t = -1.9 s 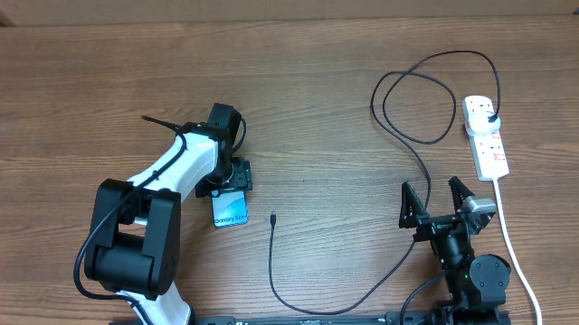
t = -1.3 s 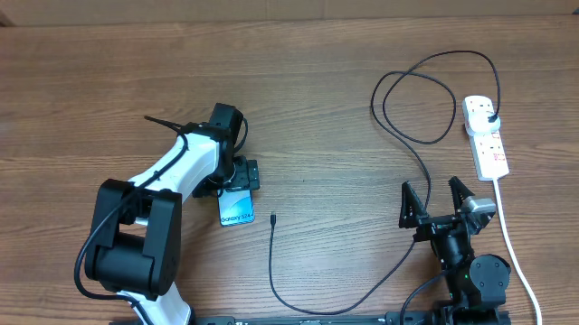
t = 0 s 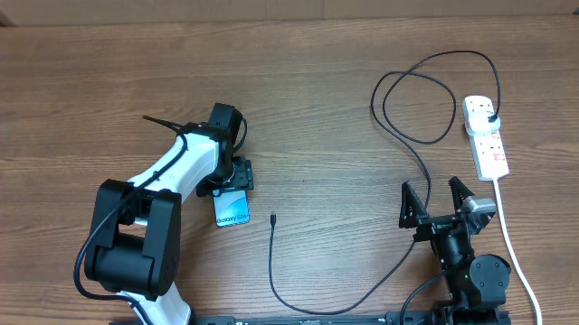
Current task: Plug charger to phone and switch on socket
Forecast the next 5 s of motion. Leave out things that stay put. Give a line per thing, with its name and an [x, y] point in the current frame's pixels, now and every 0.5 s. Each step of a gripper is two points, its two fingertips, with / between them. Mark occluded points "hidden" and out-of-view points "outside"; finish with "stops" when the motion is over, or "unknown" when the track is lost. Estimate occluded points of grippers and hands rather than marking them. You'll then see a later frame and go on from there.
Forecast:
Galaxy smartphone with blue screen: [230, 193] [230, 193] [230, 193] [237, 195] [248, 197] [261, 197] [264, 197] [264, 197] [265, 199] stops
robot's left gripper: [216, 192]/[246, 188] [216, 191]/[246, 188] [216, 191]/[246, 187] [216, 192]/[246, 188] [228, 203]/[257, 198] [251, 197]/[277, 191] [253, 196]/[279, 190] [253, 197]/[279, 191] [253, 197]/[278, 191] [255, 200]/[280, 193] [257, 203]/[281, 195]
robot's right gripper: [407, 184]/[451, 179] [402, 186]/[446, 178] [404, 193]/[446, 181] [425, 176]/[473, 165] [401, 198]/[440, 179] [387, 180]/[421, 177] [346, 172]/[376, 175] [304, 177]/[333, 175] [292, 175]/[322, 175] [292, 174]/[321, 175] [275, 184]/[306, 185]

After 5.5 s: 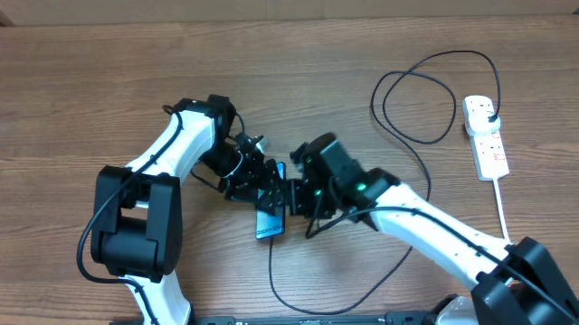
Galaxy smartphone with blue screen: [271, 200] [276, 200] [281, 197] [276, 162] [274, 150] [268, 139] [265, 138] [262, 146] [251, 165] [249, 187] [245, 199]
robot's left gripper: [262, 200]/[285, 192] [268, 200]/[290, 191] [273, 196]/[293, 188] [284, 164]/[289, 159] [289, 147]/[289, 143] [285, 134]/[285, 133] [282, 132]/[282, 133] [285, 134]/[285, 135] [261, 157]/[261, 157] [254, 190]/[254, 190] [247, 197]/[247, 197]
robot's right gripper: [258, 209]/[292, 209] [260, 212]/[287, 214] [279, 212]/[279, 212] [272, 180]/[272, 180] [270, 168]/[270, 168] [265, 158]/[265, 158] [259, 160]/[260, 160] [261, 156]/[267, 152] [301, 149]/[323, 160] [325, 157]/[359, 169] [327, 156]/[361, 169]

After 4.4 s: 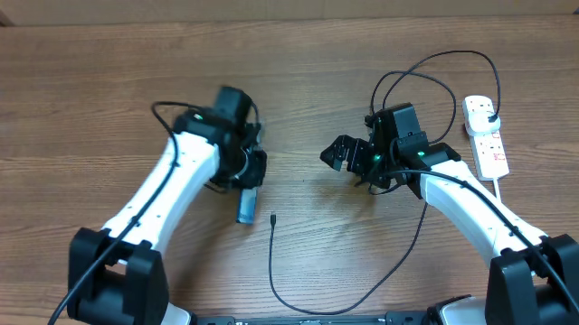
Galaxy smartphone with blue screen: [250, 184] [246, 196] [244, 199] [246, 200] [246, 200] [245, 200] [244, 200] [253, 199] [257, 200] [252, 203] [248, 203]
robot's left gripper: [255, 183]/[255, 183] [248, 194]/[248, 195] [246, 197]/[248, 197] [245, 196]/[249, 196] [242, 197]/[251, 198] [241, 197]/[247, 197] [240, 196]/[246, 196] [249, 195]/[259, 196] [250, 195]/[263, 196] [253, 195]/[263, 196] [236, 200]/[244, 201]

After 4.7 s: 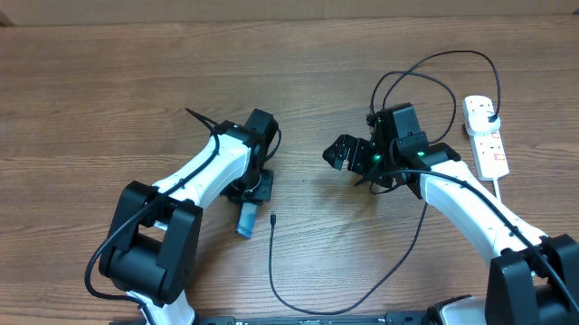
Galaxy smartphone with blue screen: [251, 204] [246, 203] [242, 201] [244, 197] [237, 171] [232, 171] [227, 171] [224, 174] [221, 178] [217, 181] [213, 178]
robot's left gripper: [245, 200]/[255, 202] [235, 199]/[243, 200] [239, 198]/[241, 198] [244, 194]/[245, 194] [239, 166]/[240, 166] [255, 163]/[256, 163] [236, 165]/[236, 164] [226, 174]/[226, 173] [224, 175]/[224, 175] [224, 176]/[224, 176] [217, 175]/[217, 175]

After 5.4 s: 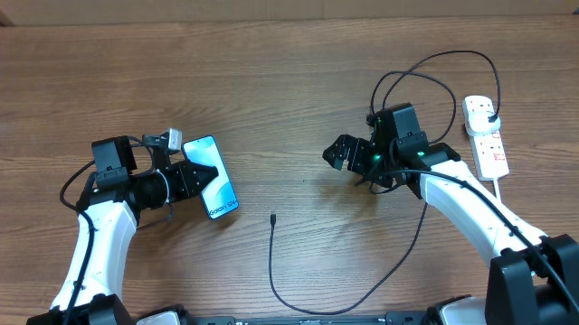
robot's right gripper: [327, 156]/[360, 168] [326, 154]/[360, 166] [325, 157]/[359, 169] [341, 172]/[341, 172] [330, 172]/[335, 174] [298, 184]/[312, 186] [279, 200]/[296, 198] [269, 209]/[287, 207] [263, 209]/[293, 206] [257, 209]/[299, 206] [257, 209]/[299, 205]

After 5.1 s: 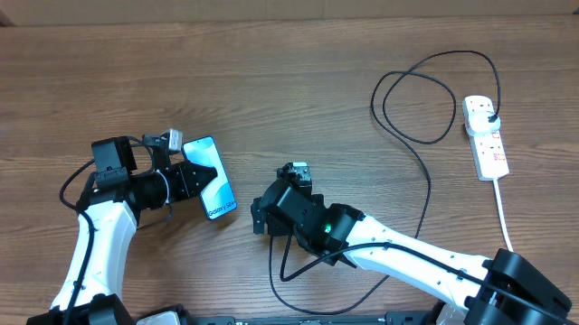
robot's right gripper: [257, 209]/[299, 205] [257, 209]/[299, 207] [258, 213]/[300, 212] [259, 217]/[301, 218] [271, 227]/[291, 228] [277, 236]/[293, 236] [263, 211]/[287, 211] [268, 236]/[291, 235] [275, 231]/[287, 231] [278, 230]/[281, 230] [278, 230]/[282, 230]

